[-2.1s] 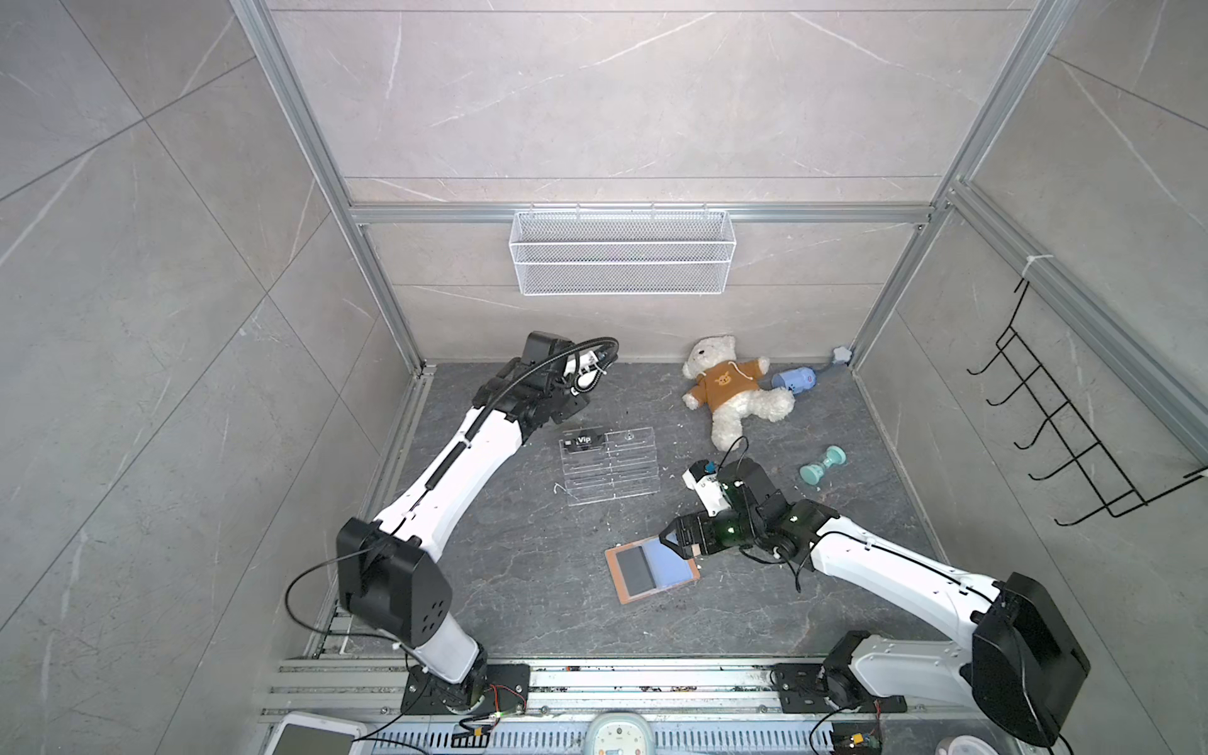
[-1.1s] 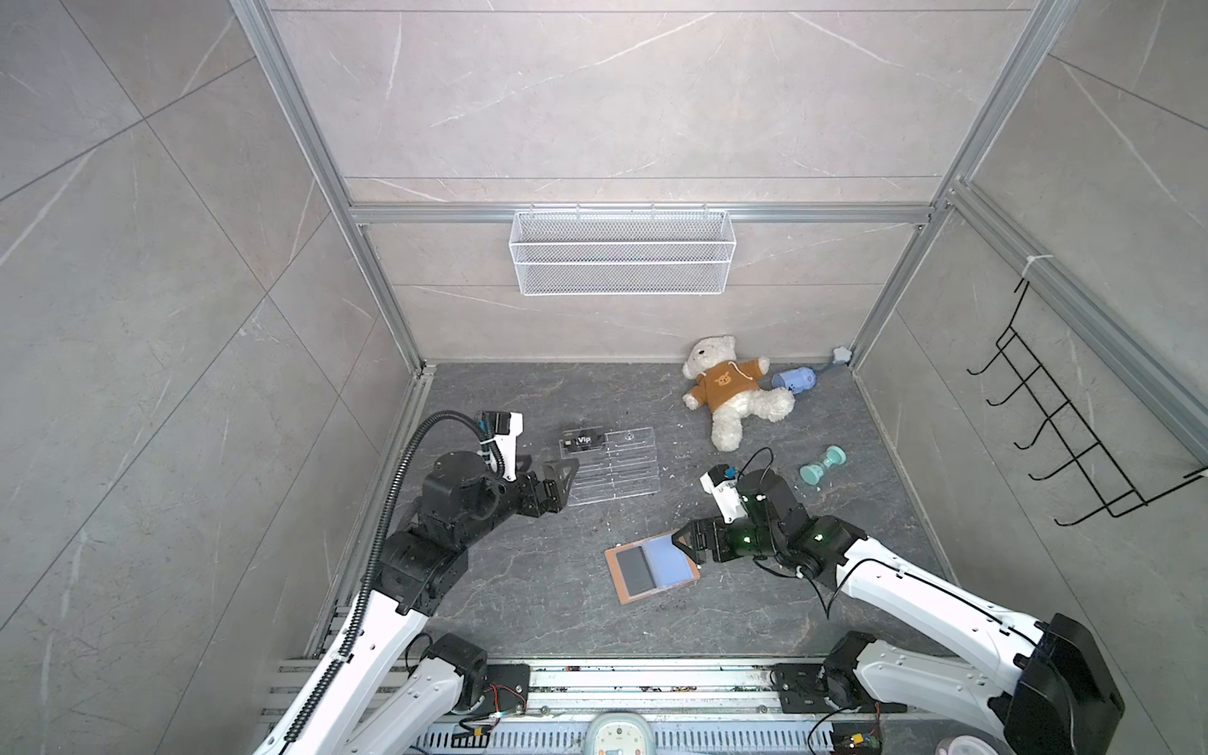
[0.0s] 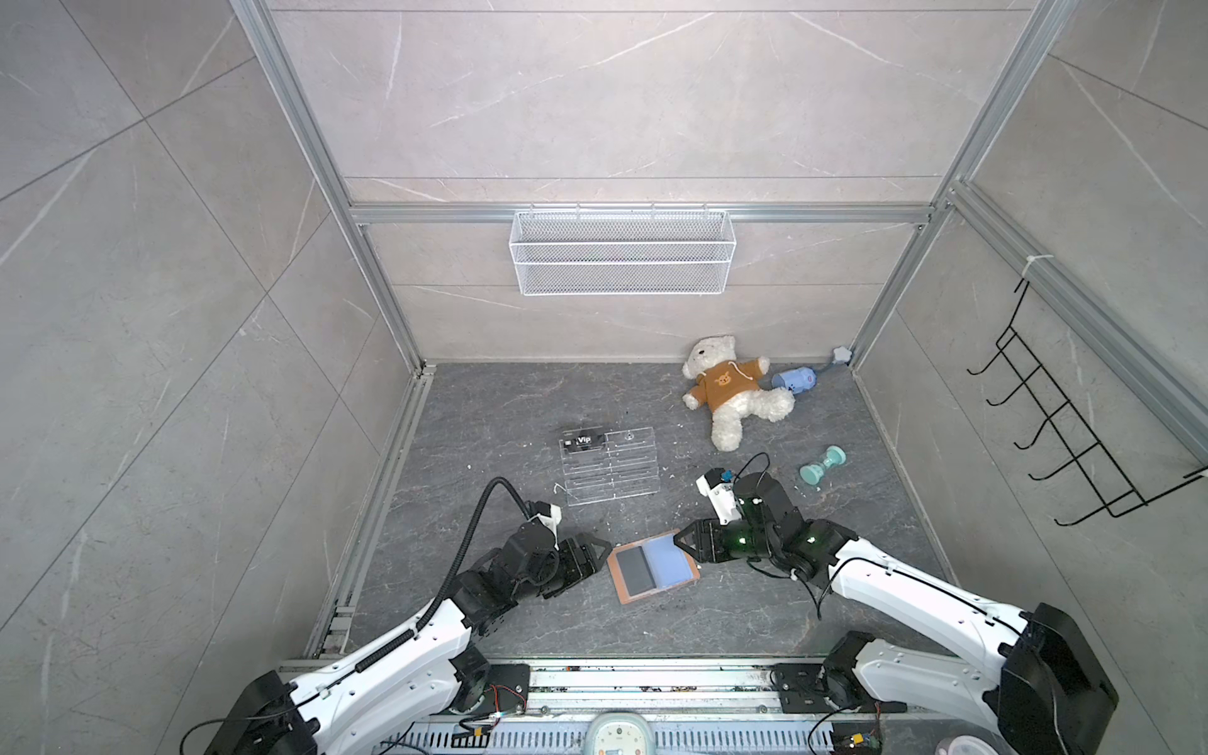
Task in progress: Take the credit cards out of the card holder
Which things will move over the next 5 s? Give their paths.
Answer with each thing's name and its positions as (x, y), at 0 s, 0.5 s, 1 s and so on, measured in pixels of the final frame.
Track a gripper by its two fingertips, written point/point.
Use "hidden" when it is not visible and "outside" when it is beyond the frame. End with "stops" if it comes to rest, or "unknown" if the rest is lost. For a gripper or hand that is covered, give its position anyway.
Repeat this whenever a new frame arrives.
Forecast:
black credit card: (636, 570) (636, 570) (636, 570) (636, 570) (636, 570) (640, 568) (640, 566) (640, 564) (643, 561) (649, 555) (658, 553)
left gripper: (608, 557)/(606, 542) (609, 562)/(606, 548) (610, 566)/(606, 553) (616, 571)/(611, 560) (622, 574)/(619, 564) (625, 576)/(621, 566) (624, 574)/(620, 564) (623, 572)/(619, 563) (630, 565)/(626, 557) (646, 559)/(642, 552) (656, 555)/(652, 548)
right gripper: (674, 540)/(693, 559) (674, 544)/(693, 562) (674, 549)/(693, 564) (674, 556)/(693, 571) (674, 564)/(691, 577) (672, 568)/(691, 581) (676, 564)/(693, 578) stops

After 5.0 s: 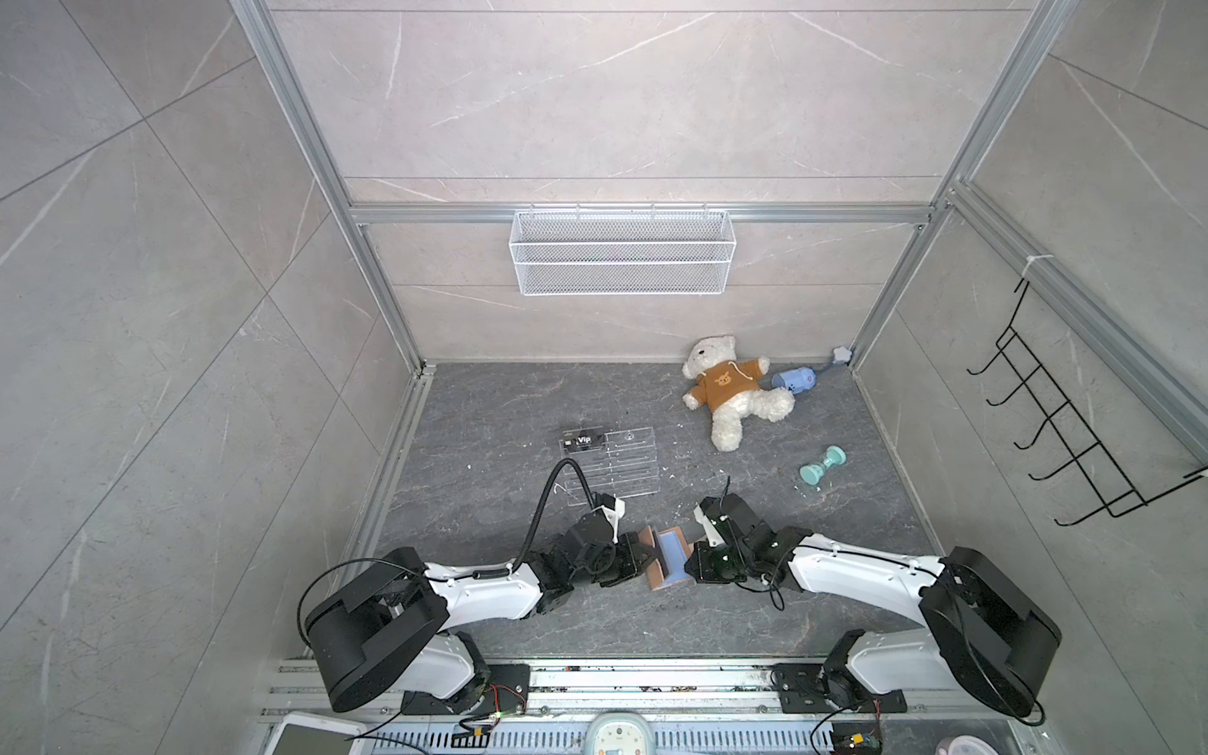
brown card holder: (666, 557) (663, 558) (653, 563) stops
left gripper: (657, 555)/(653, 547) (647, 558)/(644, 551) (624, 571)/(621, 563) (610, 578)/(606, 569) (624, 570)/(618, 557) (637, 565)/(629, 549) (639, 570)/(631, 553) (640, 572)/(633, 555) stops

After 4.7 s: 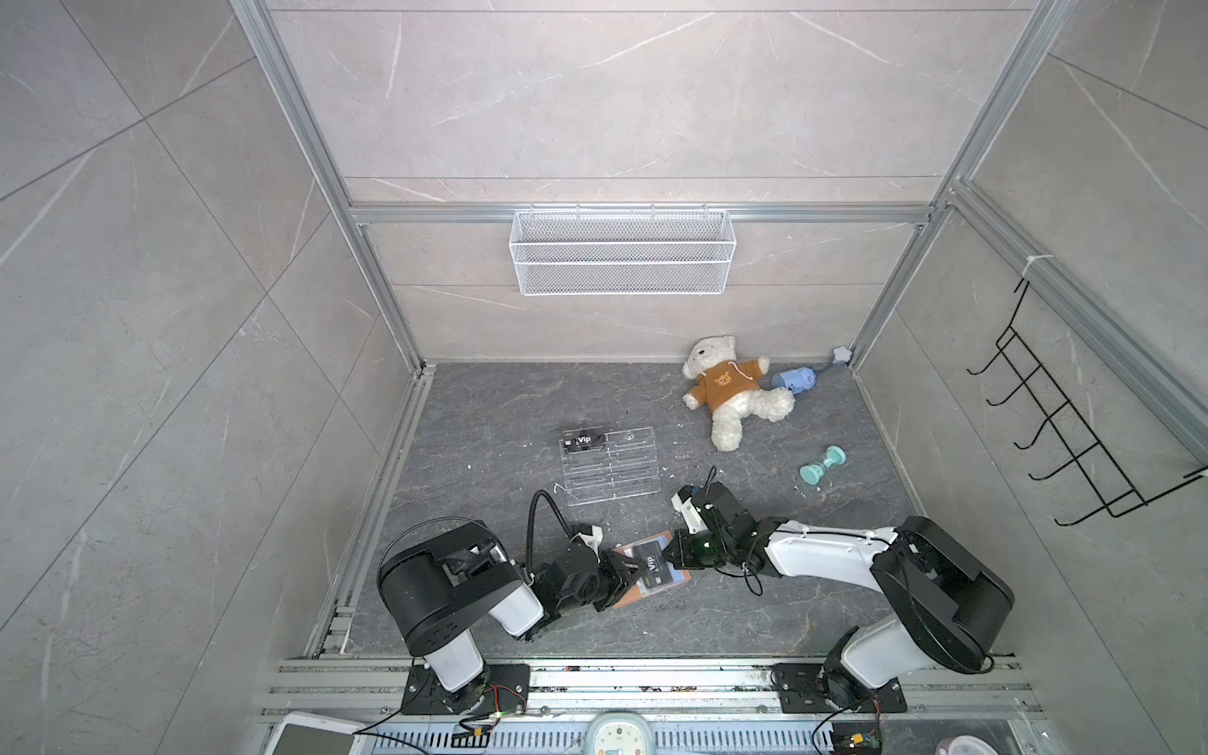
black credit card: (651, 564) (651, 564) (651, 564) (648, 565) (644, 566) (639, 567) (629, 571) (625, 565) (629, 549) (632, 534) (638, 519)
left gripper: (642, 570)/(638, 561) (642, 568)/(640, 562) (641, 568)/(639, 562) (636, 569)/(635, 564) (634, 570)/(632, 564) (630, 571)/(628, 565) (621, 573)/(619, 568) (618, 568)/(617, 562) (623, 553)/(623, 547) (627, 538)/(627, 532) (632, 522)/(630, 517)
right gripper: (662, 553)/(674, 564) (661, 555)/(674, 566) (661, 555)/(674, 566) (661, 555)/(674, 566) (661, 555)/(674, 566) (661, 555)/(674, 566) (663, 557)/(675, 569) (669, 554)/(682, 569) (674, 545)/(689, 562) (678, 538)/(697, 561) (684, 524)/(707, 559)

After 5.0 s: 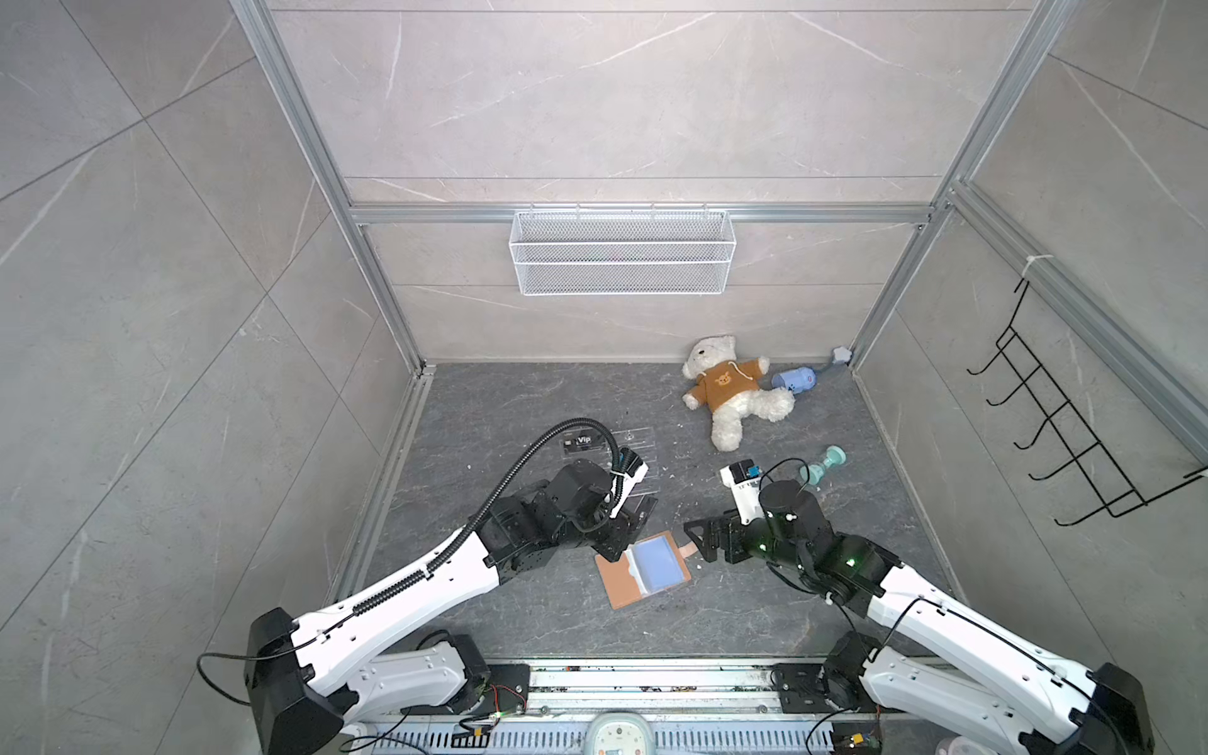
black credit card: (638, 519) (640, 516) (627, 527) (616, 530) (601, 510) (585, 479) (578, 460) (576, 451) stops
left gripper: (632, 523)/(630, 517) (634, 518)/(630, 514) (625, 525)/(621, 519) (615, 526)/(613, 521) (601, 506)/(600, 500) (585, 476)/(583, 470) (578, 458)/(576, 452) (576, 449)/(574, 443) stops

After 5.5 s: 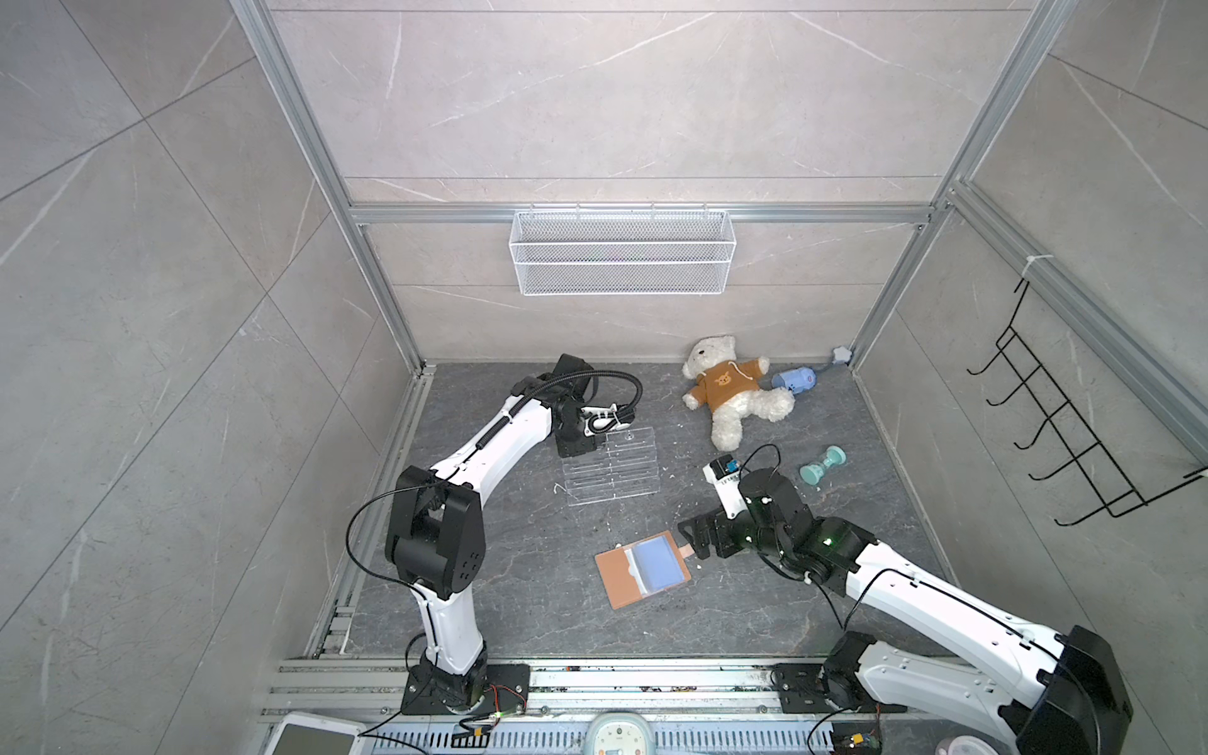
left gripper: (578, 445)/(576, 440) (578, 445)/(576, 440) (578, 447)/(576, 438) (575, 436)/(570, 427) (571, 430)/(564, 420) (559, 446)/(558, 425) (540, 481)/(550, 441) (531, 512)/(542, 468) (533, 519)/(539, 476) (538, 516)/(538, 477) (537, 506)/(533, 469)
right gripper: (678, 525)/(700, 559) (676, 525)/(700, 559) (676, 526)/(700, 560) (676, 527)/(700, 561) (677, 525)/(702, 559) (681, 522)/(706, 557) (686, 521)/(711, 557) (690, 519)/(714, 557) (698, 509)/(720, 547) (709, 495)/(725, 534) (723, 481)/(733, 523)

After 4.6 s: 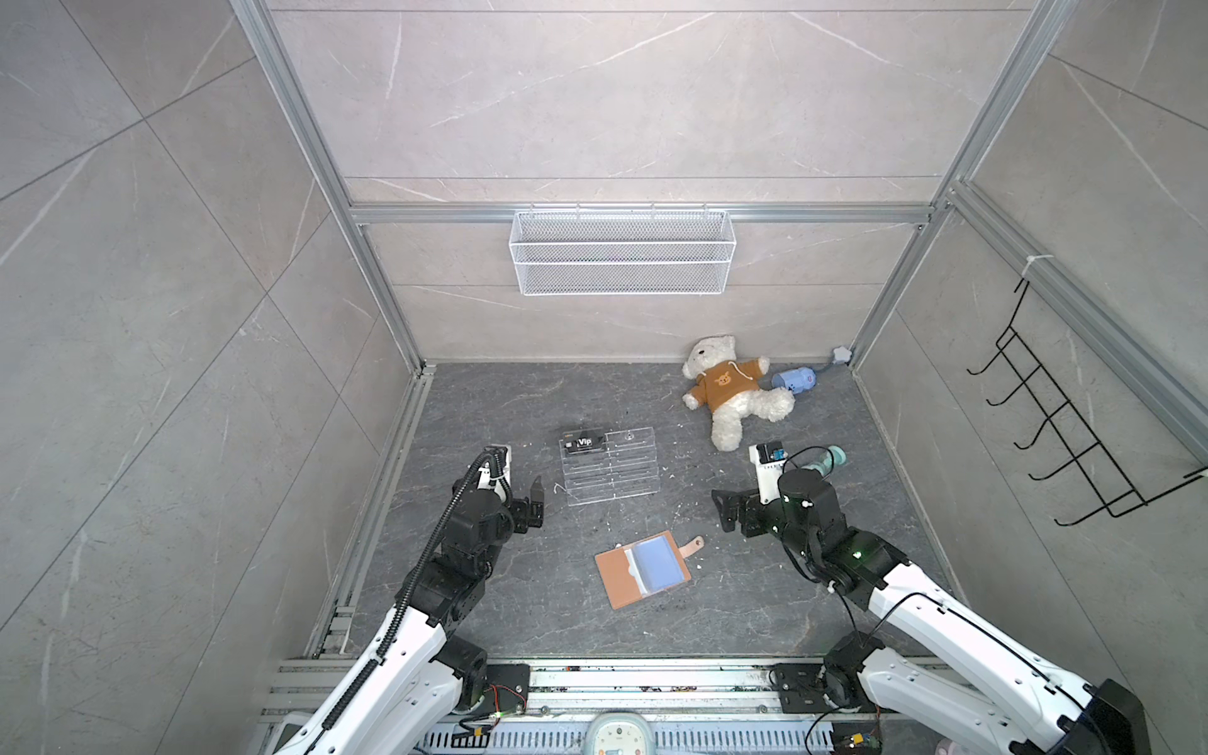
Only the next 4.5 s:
left gripper: (540, 515)/(538, 478) (535, 504)/(531, 467) (528, 494)/(524, 459) (525, 495)/(519, 462) (521, 497)/(515, 465) stops
right gripper: (712, 491)/(727, 530) (726, 476)/(736, 519) (738, 460)/(744, 505) (749, 456)/(752, 497) (760, 452)/(761, 490) (768, 452)/(767, 487) stops

